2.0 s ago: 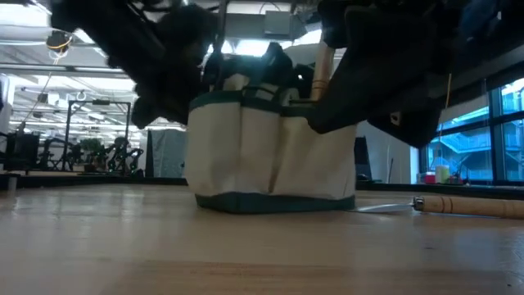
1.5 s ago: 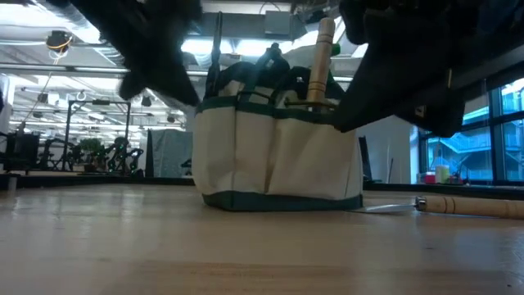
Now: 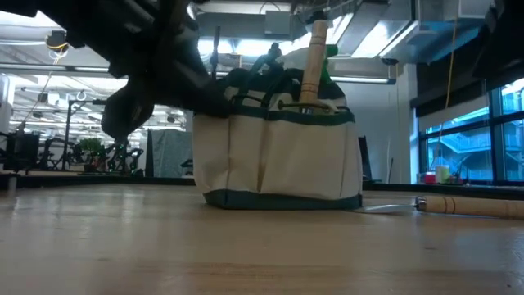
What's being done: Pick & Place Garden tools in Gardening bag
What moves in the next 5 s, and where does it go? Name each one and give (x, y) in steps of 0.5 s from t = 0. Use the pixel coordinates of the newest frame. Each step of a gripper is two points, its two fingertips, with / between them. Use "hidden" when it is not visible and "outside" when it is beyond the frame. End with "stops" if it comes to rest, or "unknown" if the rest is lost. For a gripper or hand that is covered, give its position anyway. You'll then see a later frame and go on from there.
canvas gardening bag with green trim: (278, 146) (280, 145) (288, 145) stops
trowel with wooden handle: (440, 207) (440, 207) (440, 207) (440, 207) (440, 207) (440, 207) (440, 207) (437, 207) (423, 133) (412, 48) (410, 9)
left gripper: (231, 113)/(117, 141) (221, 139)/(108, 149) (226, 118)/(117, 132) (211, 77)/(103, 101) (208, 76)/(102, 100) (206, 77)/(102, 99) (205, 77)/(102, 97) (204, 72)/(101, 94) (202, 57)/(100, 85) (214, 67)/(119, 99) (241, 106)/(153, 138)
right gripper: (475, 75)/(522, 82) (484, 96)/(522, 96) (480, 104)/(522, 107) (477, 123)/(519, 129) (474, 148)/(512, 139) (464, 171)/(496, 155) (465, 197)/(470, 186) (468, 213)/(462, 203) (457, 138)/(458, 128) (452, 51)/(454, 41) (449, 12)/(452, 4)

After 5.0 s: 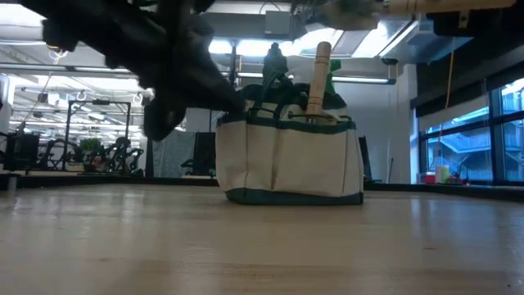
trowel with wooden handle: (409, 7) (388, 1) hidden hidden hidden hidden hidden hidden hidden hidden hidden
left gripper: (243, 109)/(155, 140) (233, 147)/(149, 149) (229, 95)/(159, 118) (215, 37)/(168, 80) (192, 0)/(170, 52) outside outside outside outside outside outside
right gripper: (449, 10)/(452, 2) (429, 1)/(433, 0) outside outside outside outside outside outside outside outside outside

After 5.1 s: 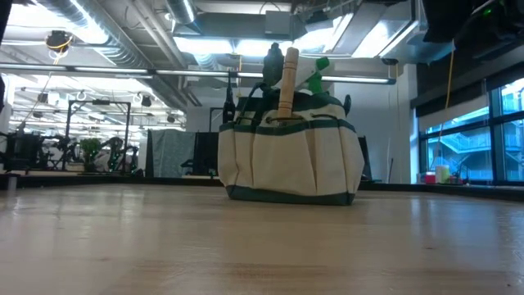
trowel with wooden handle: hidden hidden hidden hidden (339, 61) (338, 70) (337, 80) (342, 97) (347, 113) stops
left gripper: outside outside outside outside (342, 48)/(337, 48) (342, 59)/(336, 59) (341, 71)/(336, 70) (344, 80)/(338, 79) (347, 88)/(340, 87) (343, 81)/(332, 78) (343, 60)/(328, 62)
right gripper: outside outside (364, 29)/(389, 34) outside outside outside outside outside (361, 94)/(355, 92) (368, 82)/(344, 56) (372, 75)/(337, 34)

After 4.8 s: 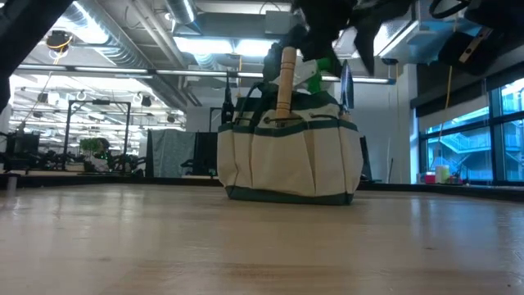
trowel with wooden handle: (347, 113) (347, 113) (347, 113) (347, 118) (348, 133) (348, 136) stops
left gripper: (341, 77)/(327, 72) (347, 35)/(329, 48) (324, 22)/(282, 72) (287, 51)/(263, 79) (263, 79)/(214, 98) (241, 116)/(203, 135) (238, 132)/(208, 153) (240, 136)/(208, 160) (240, 125)/(202, 150) (237, 70)/(182, 84) (242, 61)/(184, 81)
right gripper: (372, 75)/(337, 34) outside (412, 37)/(442, 90) (386, 27)/(431, 89) (379, 28)/(431, 92) (354, 61)/(426, 110) (344, 95)/(433, 125) (348, 112)/(440, 131) (352, 96)/(437, 124) (378, 39)/(424, 93) (411, 43)/(441, 89)

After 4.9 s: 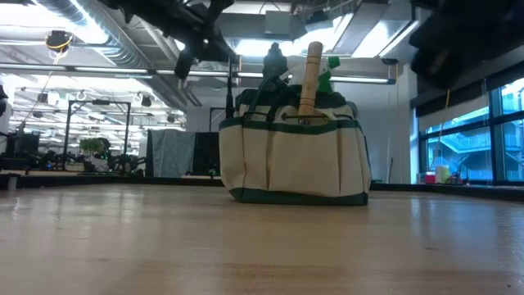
left gripper: (237, 61)/(180, 79) (259, 63)/(201, 88) (276, 18)/(224, 60) (277, 16)/(224, 58) (276, 18)/(224, 60) (277, 17)/(225, 60) (278, 14)/(228, 59) (279, 12)/(231, 59) (279, 5)/(234, 52) (277, 0)/(238, 42) (274, 0)/(239, 33)
right gripper: (409, 39)/(439, 88) (420, 60)/(448, 96) (420, 72)/(447, 105) (409, 84)/(446, 122) (411, 84)/(445, 125) (411, 84)/(444, 127) (410, 83)/(444, 128) (410, 82)/(444, 128) (409, 81)/(444, 129) (411, 77)/(443, 126) (413, 71)/(443, 122)

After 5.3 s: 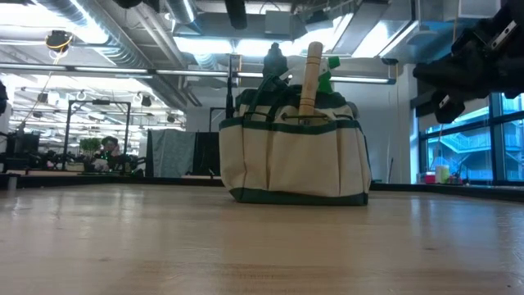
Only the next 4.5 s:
left gripper: (274, 0)/(239, 29) (228, 13)/(196, 50) (183, 27)/(152, 71) (137, 40)/(109, 93) (136, 49)/(108, 96) (135, 58)/(107, 100) (134, 66)/(106, 103) stops

